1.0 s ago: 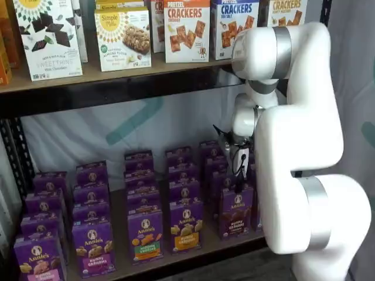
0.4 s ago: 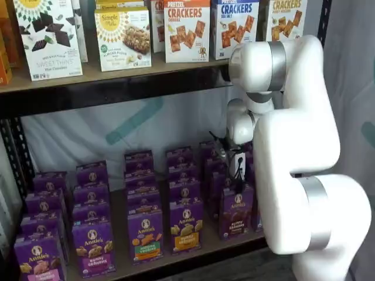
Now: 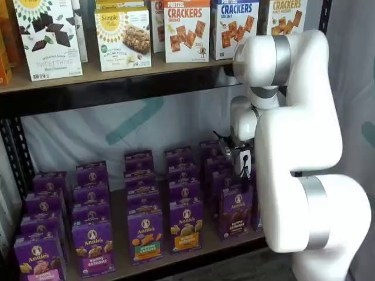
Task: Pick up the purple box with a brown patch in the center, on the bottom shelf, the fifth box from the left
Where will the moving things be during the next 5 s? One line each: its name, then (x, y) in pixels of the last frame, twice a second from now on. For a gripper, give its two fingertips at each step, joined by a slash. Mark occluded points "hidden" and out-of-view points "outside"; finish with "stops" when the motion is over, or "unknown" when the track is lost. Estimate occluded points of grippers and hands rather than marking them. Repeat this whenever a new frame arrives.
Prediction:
robot gripper: (244, 193)/(237, 183) (246, 190)/(238, 181) (246, 195)/(238, 186) (244, 199)/(237, 190) (243, 204)/(236, 194) (242, 206)/(236, 197) (241, 204)/(237, 197) (241, 203)/(238, 198) (242, 203)/(239, 198) stops

